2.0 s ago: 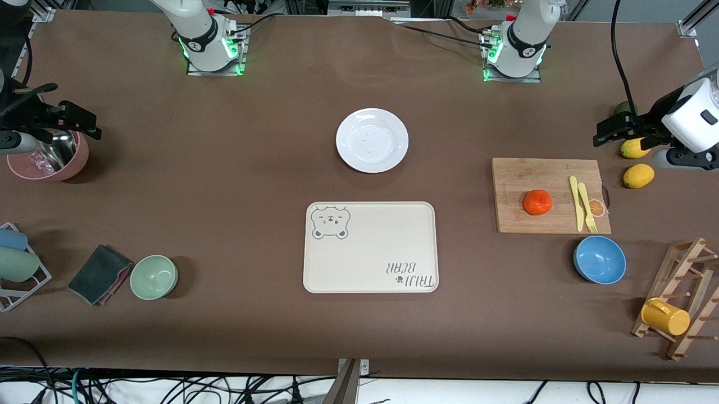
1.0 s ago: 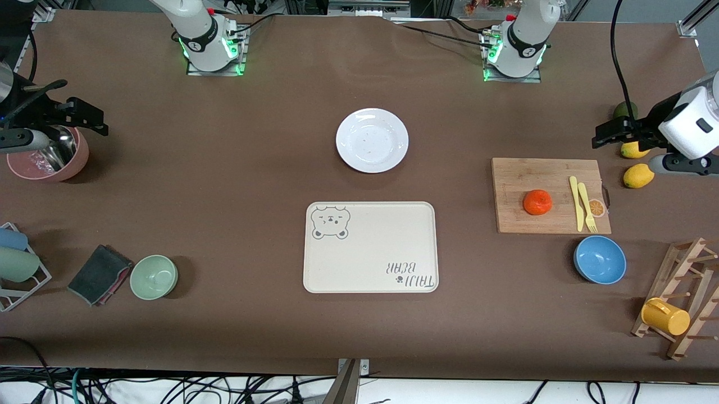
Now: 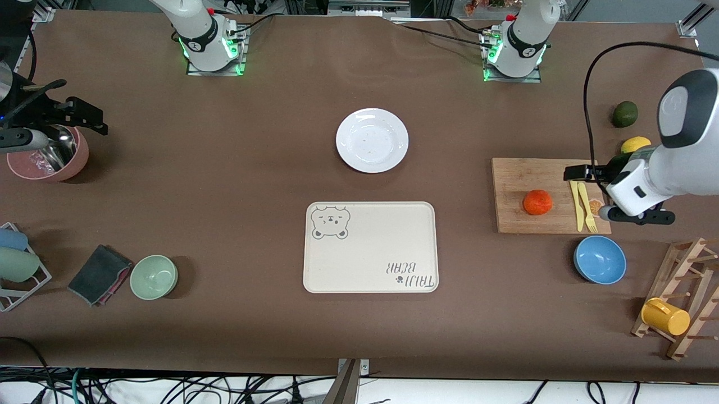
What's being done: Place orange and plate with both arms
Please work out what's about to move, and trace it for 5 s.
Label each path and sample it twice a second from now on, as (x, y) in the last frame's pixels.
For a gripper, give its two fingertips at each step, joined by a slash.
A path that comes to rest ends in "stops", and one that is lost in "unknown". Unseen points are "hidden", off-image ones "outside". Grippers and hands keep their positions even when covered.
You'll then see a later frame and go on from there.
orange: (537, 202) (537, 202) (537, 202) (537, 202) (537, 202) (537, 202) (537, 202) (537, 202) (528, 198) (511, 189) hidden
robot's left gripper: (566, 176)/(602, 179) (549, 188)/(583, 190) (541, 192)/(571, 194) (532, 198)/(561, 199) (528, 198)/(557, 200) (525, 197)/(553, 199) (524, 198)/(551, 200) (525, 199)/(546, 201) (520, 197)/(541, 199) (480, 169)/(503, 172) (415, 135)/(439, 136)

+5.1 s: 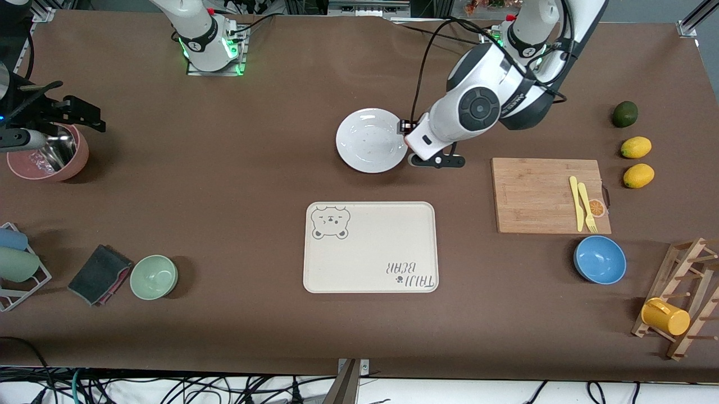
robot's left gripper: (406, 131)/(430, 132) (370, 127)/(392, 128) (360, 128)/(381, 128) (362, 136)/(382, 136) (359, 144)/(386, 141) (383, 162)/(413, 157) (451, 195)/(482, 193) (506, 206)/(536, 203) (541, 199)/(573, 198) (575, 178)/(616, 176) (592, 158)/(637, 156)
robot's right gripper: (58, 132)/(102, 127) (58, 132)/(101, 128) (58, 132)/(101, 128) (57, 132)/(101, 128) (57, 132)/(100, 128) (75, 121)/(116, 116) (163, 130)/(193, 121) (244, 146)/(263, 141) (309, 145)/(327, 138) (325, 143)/(339, 132) (333, 147)/(346, 136)

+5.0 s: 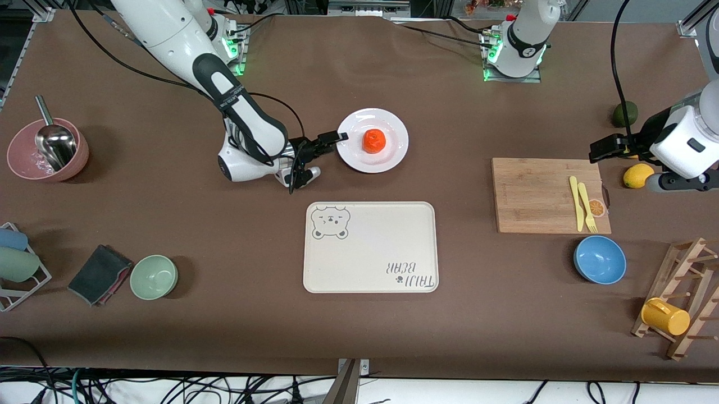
orange: (374, 140) (374, 140) (379, 141) (382, 143) (375, 153) (360, 180) (355, 210) (362, 227) (375, 236) (378, 244) (379, 247)
white plate: (372, 140) (372, 140) (375, 140) (377, 142) (371, 152) (357, 179) (351, 207) (358, 224) (370, 234) (375, 241) (376, 245)
robot's right gripper: (333, 147)/(346, 136) (343, 146)/(356, 136) (349, 145)/(352, 142) (351, 146)/(352, 145) (343, 156)/(343, 156) (328, 182)/(329, 181) (319, 210)/(319, 210) (326, 223)/(326, 223) (344, 234)/(345, 234) (346, 238)/(346, 238) (344, 242)/(351, 238)

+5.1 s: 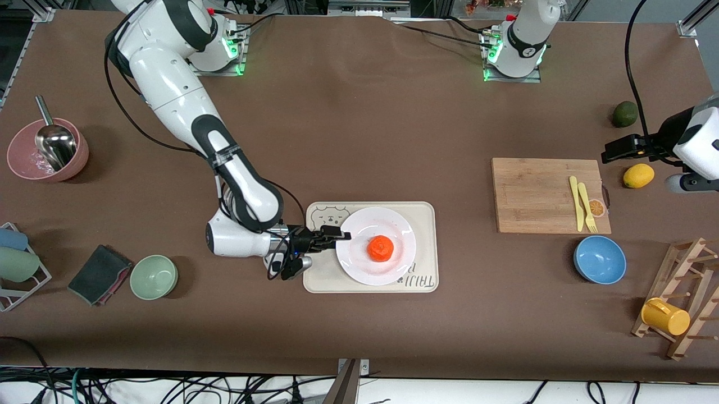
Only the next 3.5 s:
robot's right gripper: (338, 244)/(349, 236) (318, 247)/(337, 226) (252, 238)/(277, 216) (165, 234)/(201, 211) (112, 190)/(159, 174) (135, 153)/(175, 150) (85, 133)/(126, 132) (75, 129)/(117, 128)

